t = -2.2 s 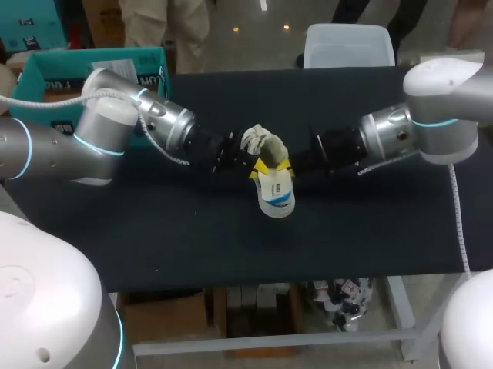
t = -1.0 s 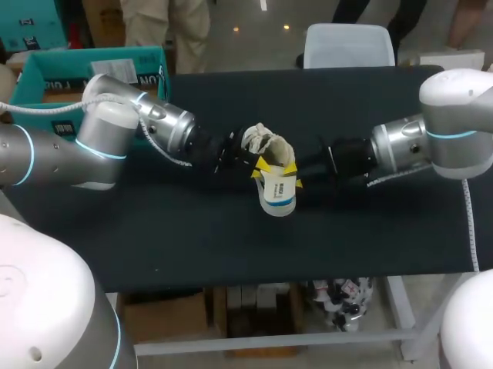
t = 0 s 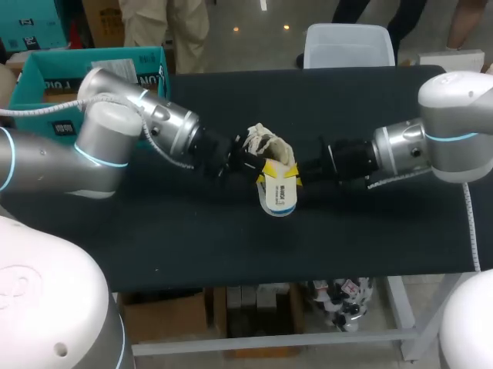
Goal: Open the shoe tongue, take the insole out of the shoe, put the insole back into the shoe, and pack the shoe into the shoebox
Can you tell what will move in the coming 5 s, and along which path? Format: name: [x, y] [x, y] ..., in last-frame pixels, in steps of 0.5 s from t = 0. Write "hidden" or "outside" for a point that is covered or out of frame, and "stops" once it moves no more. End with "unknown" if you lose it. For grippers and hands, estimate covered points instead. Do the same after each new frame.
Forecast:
white insole with blue heel: [275, 174] [273, 172] [273, 172] [273, 172] [273, 171] [273, 170] [271, 167] [271, 165] stops

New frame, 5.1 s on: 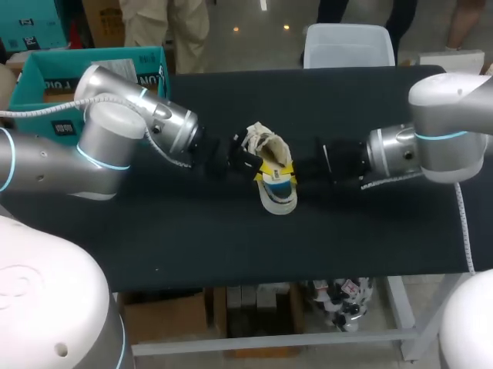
robot's left gripper: [267, 173] [268, 171] [269, 172] [270, 174] [268, 173] [267, 171] [270, 171] [267, 170] [260, 166] [247, 163] [231, 158]
robot's right gripper: [286, 177] [285, 177] [289, 183] [288, 183] [287, 180] [286, 176] [286, 181] [284, 182] [285, 184] [282, 189] [284, 193]

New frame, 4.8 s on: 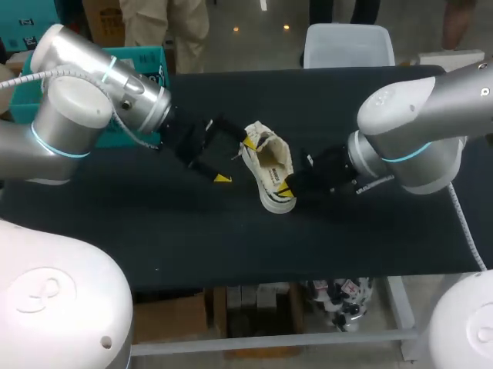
robot's left gripper: [239, 160] [217, 152] [215, 148] [209, 148] [215, 140] [214, 133] [217, 137] [223, 140] [227, 156] [231, 158] [243, 162]
robot's right gripper: [285, 192] [282, 192] [286, 187] [281, 176] [279, 183] [280, 190] [280, 179] [297, 155] [314, 136] [315, 134] [327, 123]

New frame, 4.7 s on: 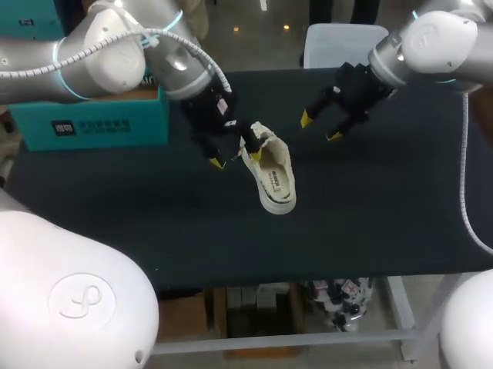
black and white canvas sneaker: [270, 167] [270, 167] [270, 167] [270, 167] [270, 166] [266, 161] [257, 134] [253, 111] [225, 82] [179, 52] [135, 41]
white insole with blue heel: [268, 166] [268, 166] [268, 166] [268, 166] [270, 165] [267, 161] [257, 136] [250, 115] [221, 86] [175, 57] [133, 46]
robot's left gripper: [237, 157] [249, 165] [254, 165] [255, 162] [258, 159] [253, 148] [246, 116] [241, 90] [214, 60] [165, 23] [123, 19]
robot's right gripper: [320, 130] [327, 121] [335, 119] [342, 125] [343, 126] [335, 127] [341, 133] [334, 147] stops

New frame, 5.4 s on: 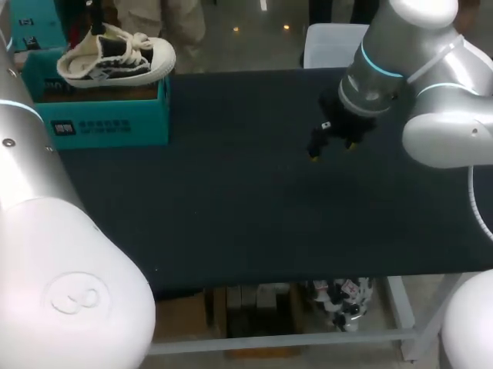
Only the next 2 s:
black and white canvas sneaker: [116, 59] [109, 75] [94, 82] [98, 90] [102, 96]
white insole with blue heel: [115, 65] [109, 81] [93, 88] [98, 96] [101, 102]
robot's left gripper: [105, 39] [96, 57] [84, 61] [91, 77] [111, 65]

